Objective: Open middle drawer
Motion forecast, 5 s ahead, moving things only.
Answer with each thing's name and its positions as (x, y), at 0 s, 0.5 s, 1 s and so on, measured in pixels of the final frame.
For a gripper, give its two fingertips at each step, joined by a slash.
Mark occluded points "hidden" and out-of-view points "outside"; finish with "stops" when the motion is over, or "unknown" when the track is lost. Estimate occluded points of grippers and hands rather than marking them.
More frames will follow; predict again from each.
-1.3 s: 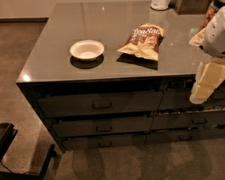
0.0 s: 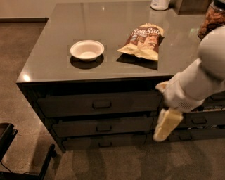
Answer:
robot gripper: (156, 87)/(157, 140) (147, 98)/(147, 149) (142, 106)/(142, 156) (139, 112)/(140, 160) (136, 116)/(135, 161) (132, 120)/(131, 161) (129, 122)/(128, 162) (126, 122)/(125, 159) (123, 120)/(122, 156) (121, 118)/(120, 152) (119, 116)/(118, 148)

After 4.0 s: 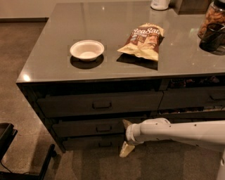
dark gray drawer with black handle: (103, 127) (103, 127) (103, 127) (103, 127) (103, 127) (103, 127) (103, 127) (103, 129) (103, 131) (103, 133) (103, 136)
robot gripper: (123, 120)/(122, 156) (121, 118)/(120, 152) (119, 116)/(118, 148) (118, 115)/(117, 146) (117, 115)/(116, 147) (116, 116)/(116, 148) (116, 116)/(117, 149) (116, 119)/(117, 152) (116, 122)/(117, 156) (116, 126)/(118, 162) (117, 131)/(121, 169)

